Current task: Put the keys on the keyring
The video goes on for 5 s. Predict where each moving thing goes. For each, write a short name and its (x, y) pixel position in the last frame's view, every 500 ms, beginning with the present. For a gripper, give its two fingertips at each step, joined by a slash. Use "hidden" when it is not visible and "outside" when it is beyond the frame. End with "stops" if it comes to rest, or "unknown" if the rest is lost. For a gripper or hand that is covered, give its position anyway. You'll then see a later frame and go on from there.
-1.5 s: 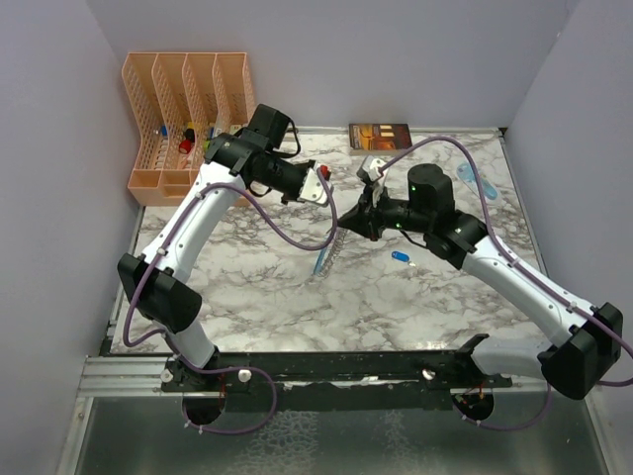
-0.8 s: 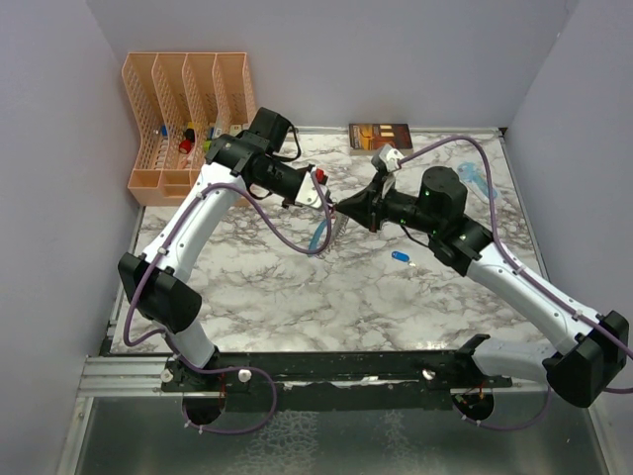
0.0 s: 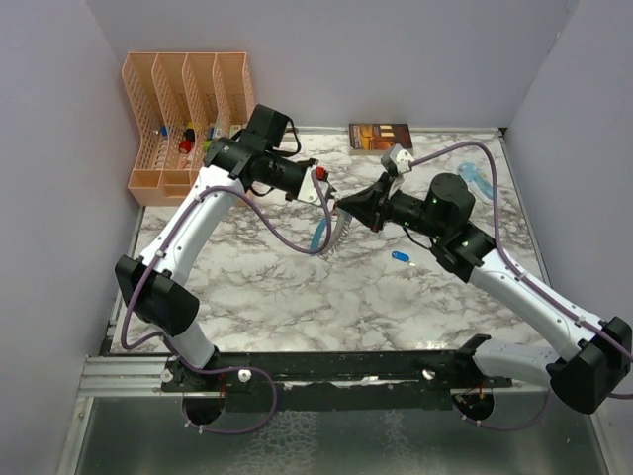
robot's left gripper: (337, 193)/(336, 198) (336, 191)/(335, 197) (340, 175)/(339, 182) (339, 189)/(338, 195) (340, 190)/(339, 196) (337, 199)/(336, 204) (336, 201)/(334, 206) (336, 199)/(334, 205) (337, 195)/(336, 200) (339, 197)/(338, 200) (341, 195)/(341, 195)

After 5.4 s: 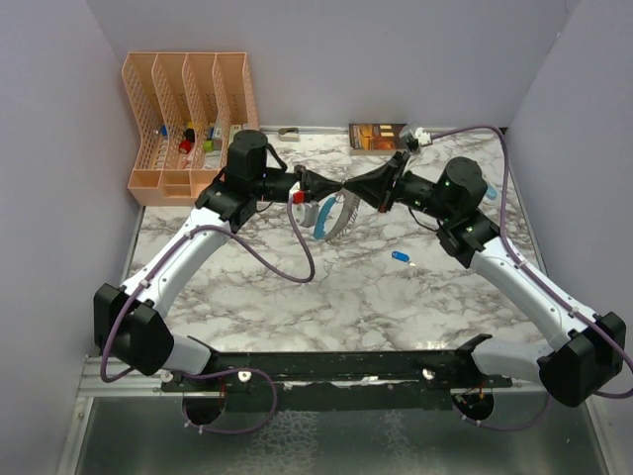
large metal keyring with blue handle: (336, 215) (345, 213) (344, 206) (345, 214) (345, 215) (345, 216) (345, 221) (350, 220) (346, 217) (340, 218) (335, 226)
robot's left gripper: (345, 187)/(344, 188) (349, 183)/(349, 184) (351, 179)/(351, 179) (347, 168)/(347, 171) (335, 166)/(335, 169) (342, 178)/(341, 191) (350, 181)/(349, 191) (351, 184)/(350, 192) (351, 186)/(351, 187) (349, 184)/(349, 185) (335, 191)/(335, 191)
robot's right gripper: (345, 182)/(346, 181) (347, 171)/(348, 170) (347, 168)/(347, 167) (349, 176)/(350, 175) (353, 181)/(353, 180) (352, 180)/(352, 179) (349, 179)/(349, 178) (348, 179)/(349, 178) (347, 179)/(348, 178) (347, 185)/(354, 174) (358, 181)/(365, 169)

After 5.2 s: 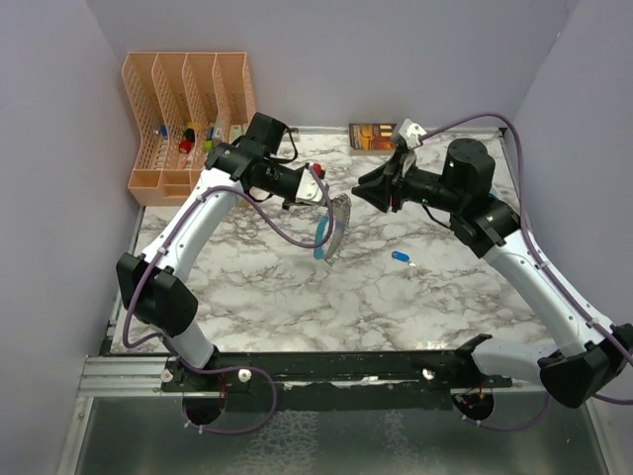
large metal keyring with blue handle: (333, 229) (330, 235) (328, 235) (327, 235) (327, 232) (327, 231) (337, 236) (344, 225) (350, 215) (354, 210) (350, 206)
robot's left gripper: (332, 204)/(332, 205) (329, 208)/(328, 209) (329, 211)/(329, 211) (330, 211)/(330, 211) (331, 207)/(331, 208) (334, 196)/(333, 200) (333, 173)/(332, 179) (341, 171)/(340, 178) (348, 166)/(346, 174) (355, 165)/(353, 173) (349, 177)/(346, 190)
robot's right gripper: (353, 189)/(358, 180) (342, 207)/(345, 200) (334, 212)/(337, 205) (328, 214)/(330, 208) (328, 212)/(329, 210) (336, 211)/(337, 209) (342, 203)/(343, 201) (347, 192)/(348, 191) (355, 184)/(356, 183) (358, 179)/(359, 178) (357, 174)/(358, 172)

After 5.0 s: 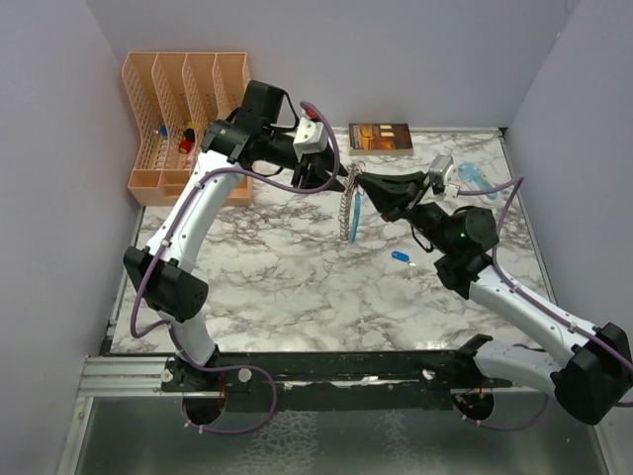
large metal keyring with blue handle: (350, 206) (355, 210) (351, 212) (348, 217) (353, 220) (353, 222) (341, 233) (334, 255) (306, 246) (298, 238) (297, 238)
robot's left gripper: (349, 176)/(346, 188) (356, 176)/(349, 201) (355, 185)/(354, 189) (349, 190)/(349, 191) (348, 192)/(348, 193) (350, 189)/(349, 190) (346, 202)/(346, 203) (338, 231)/(338, 232) (301, 212)/(301, 216) (294, 210)/(293, 220) (285, 252)/(281, 261)
robot's right gripper: (357, 174)/(359, 172) (356, 175)/(357, 174) (355, 179)/(356, 177) (354, 184)/(355, 182) (355, 185)/(356, 183) (357, 191)/(358, 190) (360, 201)/(373, 191) (402, 211)/(415, 211) (376, 232)/(392, 230) (353, 239)/(367, 234) (353, 242)/(367, 237)

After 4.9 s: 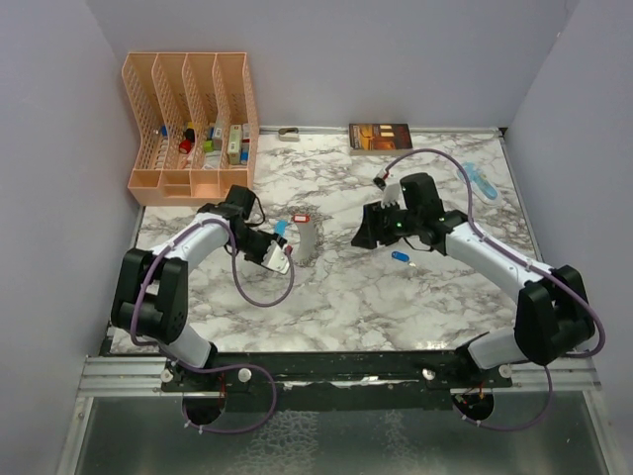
large metal keyring with blue handle: (297, 238) (297, 238) (297, 238) (297, 238) (297, 238) (297, 238) (297, 238) (297, 238) (297, 238) (303, 229) (323, 231)
key with red tag: (301, 219) (301, 219) (301, 219) (301, 219) (301, 219) (301, 219) (301, 219) (301, 219) (301, 219) (301, 210) (302, 232)
robot's left gripper: (284, 253)/(279, 262) (301, 255)/(296, 264) (306, 249)/(303, 256) (307, 258)/(304, 264) (305, 260)/(303, 265) (303, 250)/(301, 256) (292, 261)/(288, 267) (295, 256)/(291, 262) (299, 265)/(295, 270) (301, 255)/(301, 256) (332, 212)/(332, 212)
robot's right gripper: (353, 242)/(366, 237) (356, 245)/(370, 241) (358, 246)/(371, 243) (358, 248)/(371, 244) (359, 248)/(372, 245) (359, 249)/(372, 245) (359, 250)/(372, 247) (359, 251)/(372, 247) (360, 250)/(373, 247) (357, 252)/(368, 247) (352, 226)/(358, 216)

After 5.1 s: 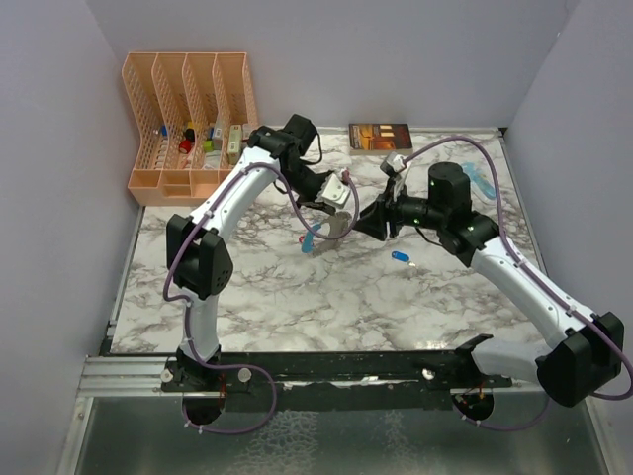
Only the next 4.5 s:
large metal keyring with blue handle: (327, 232) (342, 236) (343, 234) (346, 232) (357, 235) (356, 232) (355, 229) (355, 229) (354, 229) (350, 244)
key with red tag: (303, 238) (334, 266) (335, 255) (337, 252) (355, 269) (352, 261) (349, 252) (350, 261) (352, 268) (350, 281)
robot's left gripper: (335, 214)/(335, 214) (349, 207)/(348, 207) (354, 214)/(353, 215) (354, 209)/(353, 211) (355, 182)/(352, 198) (360, 189)/(356, 203) (365, 195)/(361, 207) (366, 205)/(366, 205) (359, 201)/(359, 201) (355, 218)/(355, 219)
robot's right gripper: (353, 224)/(359, 215) (353, 222)/(357, 215) (353, 214)/(355, 211) (352, 211)/(353, 210) (364, 210)/(365, 209) (367, 203)/(368, 202) (366, 203)/(367, 202) (367, 203)/(368, 202) (363, 208)/(370, 197) (356, 215)/(360, 207)

